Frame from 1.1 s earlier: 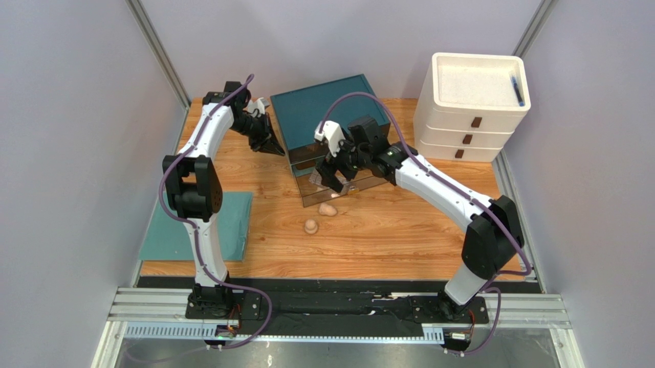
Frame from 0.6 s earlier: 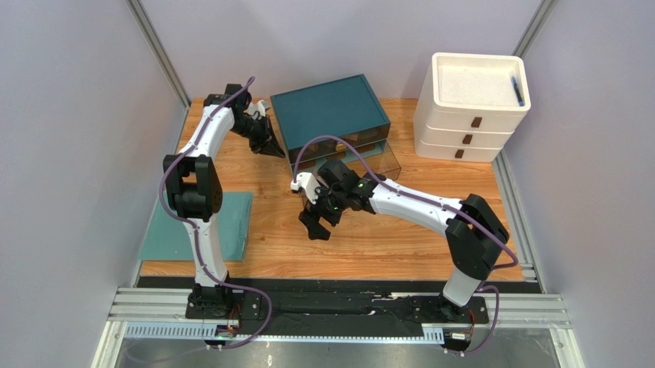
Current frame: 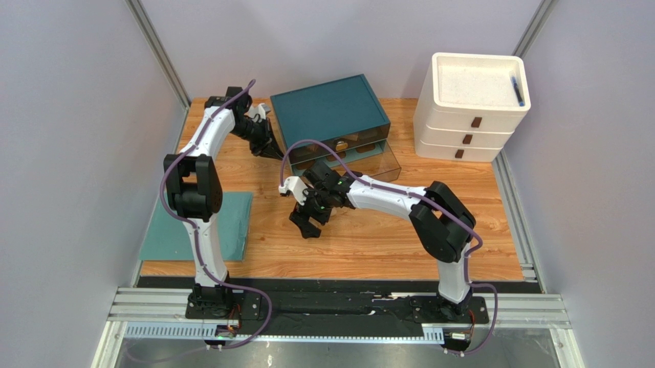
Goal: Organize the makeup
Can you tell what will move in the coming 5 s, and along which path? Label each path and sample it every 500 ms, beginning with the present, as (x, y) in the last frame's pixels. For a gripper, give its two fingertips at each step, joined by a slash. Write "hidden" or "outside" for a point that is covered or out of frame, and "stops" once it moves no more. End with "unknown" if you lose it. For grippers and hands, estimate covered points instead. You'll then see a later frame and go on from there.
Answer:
beige makeup sponge: hidden (308, 224) (307, 210) hidden hidden (368, 151) (372, 151) (378, 153) (378, 153) (378, 153) hidden
beige makeup sponge: hidden (327, 210) (327, 210) (327, 210) (327, 210) (327, 210) hidden (324, 210) (315, 179) (306, 183) (309, 180)
robot's left gripper: (285, 158)/(285, 158) (285, 159)/(285, 159) (284, 159)/(284, 159) (284, 159)/(284, 159) (284, 159)/(284, 159) (284, 159)/(284, 159) (284, 159)/(284, 159) (284, 160)/(284, 160) (284, 160)/(284, 160) (285, 155)/(285, 155) (281, 132)/(281, 132)
robot's right gripper: (305, 237)/(312, 216) (309, 225)/(309, 224) (307, 198)/(307, 197) (324, 171)/(341, 151) (328, 191)/(342, 172) (328, 220)/(338, 202) (326, 221)/(337, 204) (324, 218)/(325, 217) (318, 179)/(318, 179) (308, 180)/(322, 162) (340, 165)/(358, 156)

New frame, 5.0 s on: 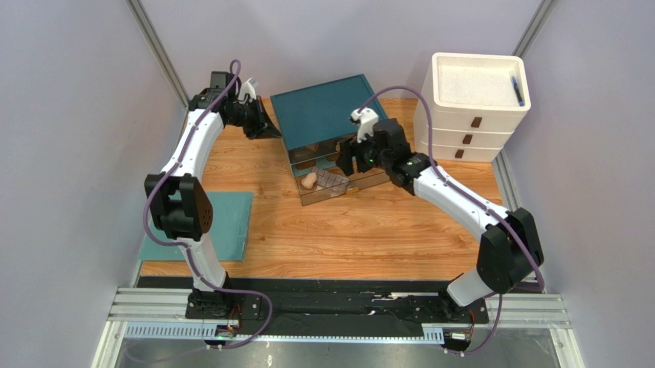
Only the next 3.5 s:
beige makeup sponge: (309, 180) (309, 180) (309, 180) (308, 174) (308, 164) stops
clear drawer with gold knob: (345, 173) (345, 173) (345, 173) (342, 166) (336, 151) stops
eyeshadow palette: (331, 182) (331, 182) (331, 182) (329, 175) (325, 163) hidden hidden hidden
robot's left gripper: (281, 135)/(281, 135) (291, 119)/(291, 119) (306, 131)/(306, 131) (310, 139)/(310, 139) (312, 140)/(312, 140) (310, 139)/(310, 139) (292, 119)/(317, 115) (279, 146)/(305, 144)
robot's right gripper: (336, 164)/(355, 155) (361, 192)/(362, 192) (358, 195)/(358, 196) (353, 183)/(353, 183) (344, 162)/(344, 162) (345, 162)/(346, 163) (360, 150)/(386, 144) (398, 152)/(431, 150)

